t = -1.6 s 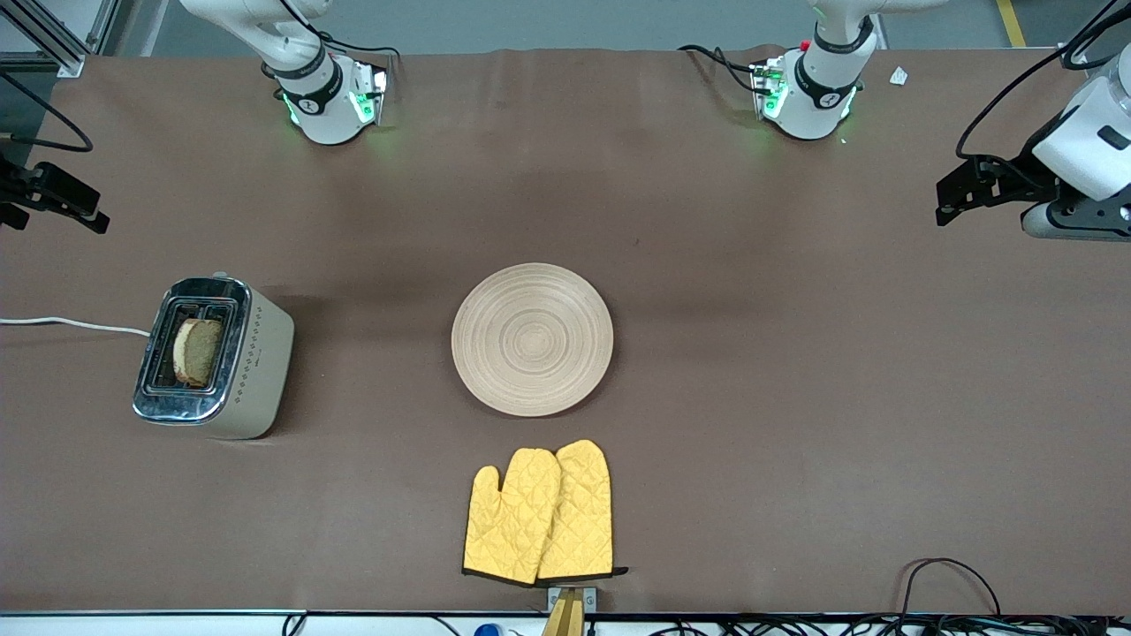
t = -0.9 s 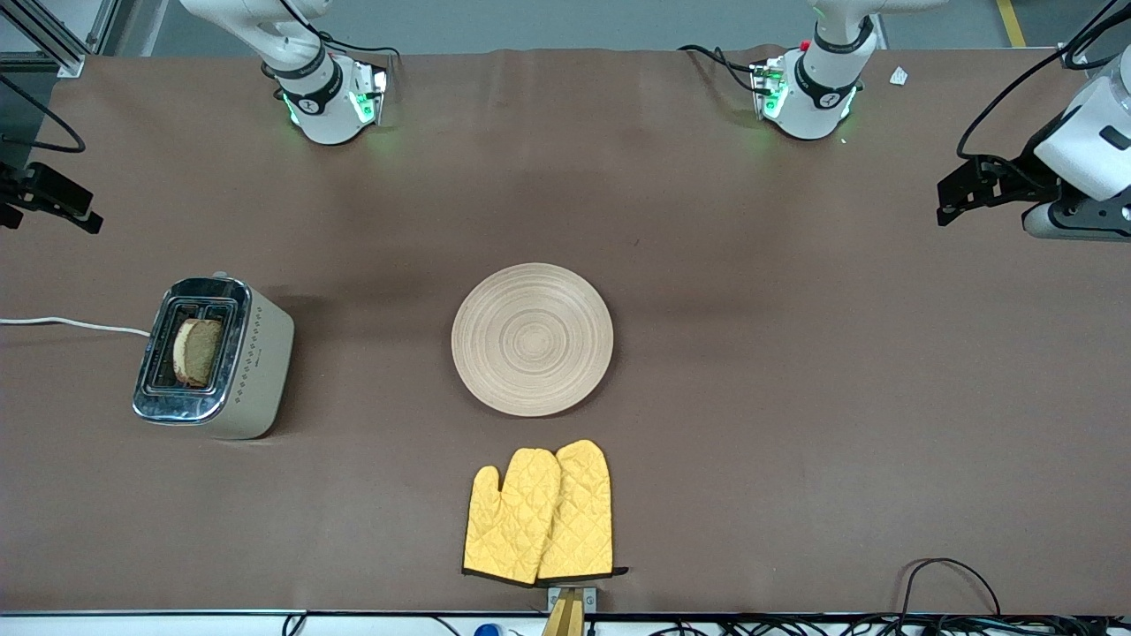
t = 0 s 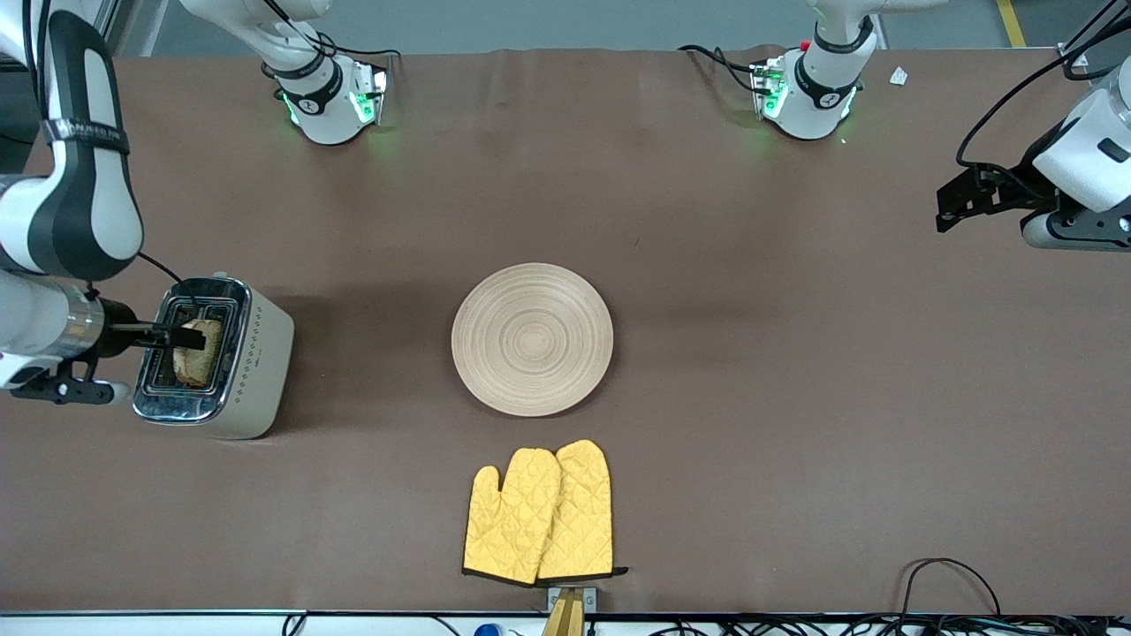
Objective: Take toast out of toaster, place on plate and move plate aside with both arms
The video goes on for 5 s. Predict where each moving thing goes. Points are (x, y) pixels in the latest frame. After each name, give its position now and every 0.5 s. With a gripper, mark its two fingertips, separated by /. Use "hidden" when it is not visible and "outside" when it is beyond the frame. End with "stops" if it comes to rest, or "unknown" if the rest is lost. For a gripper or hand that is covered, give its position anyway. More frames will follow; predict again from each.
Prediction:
slice of toast: (200, 352) (197, 349) (195, 347) (189, 317) (312, 329) (441, 349) (466, 332) (491, 314) stops
robot's left gripper: (942, 225)/(1018, 230) (941, 226)/(1018, 230) (942, 226)/(1018, 230) (942, 226)/(1018, 230) (941, 227)/(1017, 232) (934, 236)/(1009, 240) (924, 253)/(995, 258) (879, 294)/(932, 302) (805, 344)/(835, 365) (738, 362)/(751, 381) (657, 355)/(667, 368)
robot's right gripper: (142, 338)/(198, 343) (166, 351)/(199, 353) (179, 349)/(185, 349) (143, 306)/(149, 306) (283, 318)/(290, 319) (428, 342)/(434, 343) (489, 346)/(505, 352) (466, 343)/(512, 361) (326, 361)/(381, 371) (153, 330)/(216, 341) (43, 287)/(110, 296)

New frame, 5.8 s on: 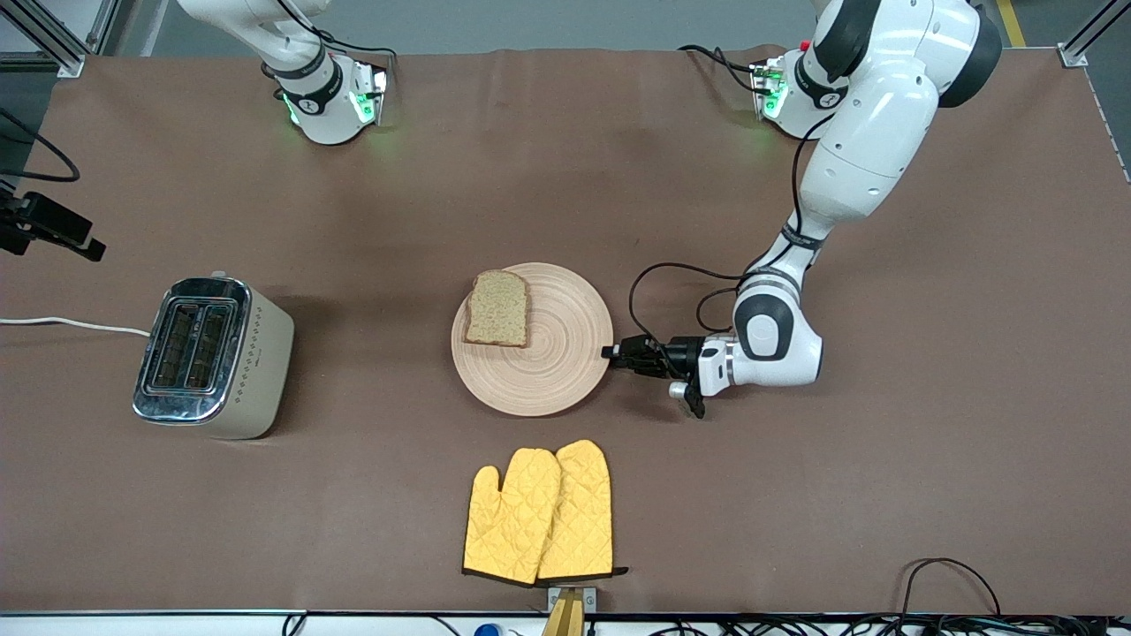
slice of toast: (498, 309) (505, 317) (532, 328) (630, 351) (728, 374) (779, 384) stops
round wooden plate: (532, 339) (539, 348) (566, 359) (670, 378) (774, 396) (826, 404) stops
robot's left gripper: (600, 351)/(607, 359) (593, 353)/(595, 355) (622, 376)/(624, 377) (747, 389)/(748, 390) (880, 399)/(880, 400) (894, 394)/(894, 394) (888, 394)/(888, 397) (948, 399)/(965, 411) (941, 389)/(975, 396) (918, 323)/(971, 326) (931, 286)/(1000, 291)
robot's right gripper: (28, 248)/(99, 254) (15, 242)/(88, 248) (35, 238)/(108, 241) (12, 239)/(89, 237) (8, 237)/(86, 237) outside/(79, 236) stops

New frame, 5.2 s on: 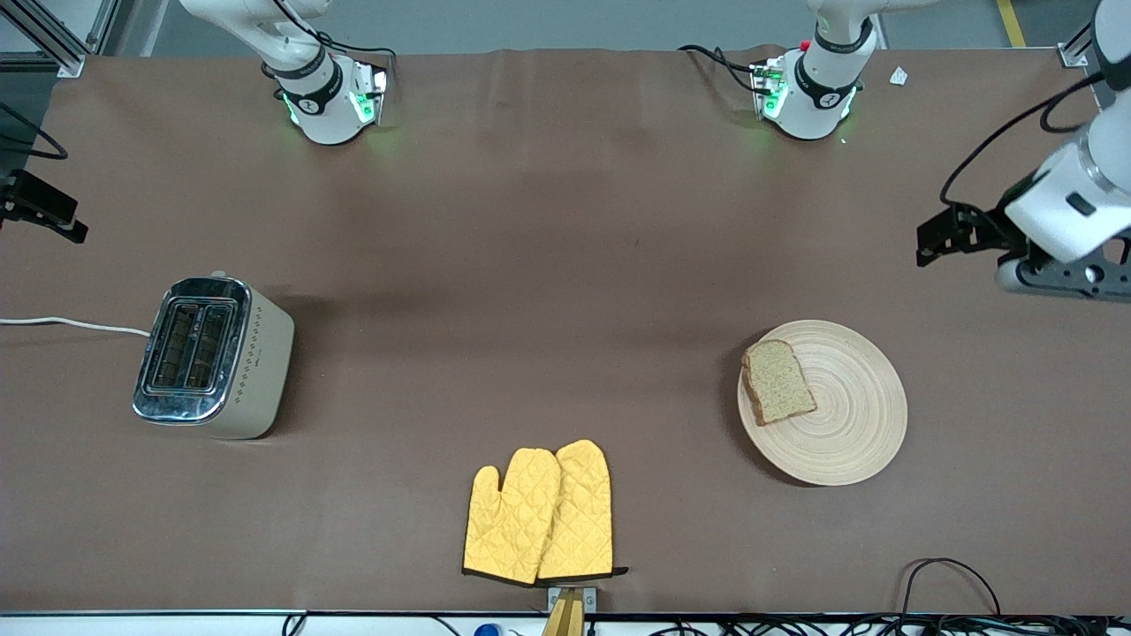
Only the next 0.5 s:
robot's left gripper: (922, 258)/(996, 265) (930, 194)/(1005, 199)

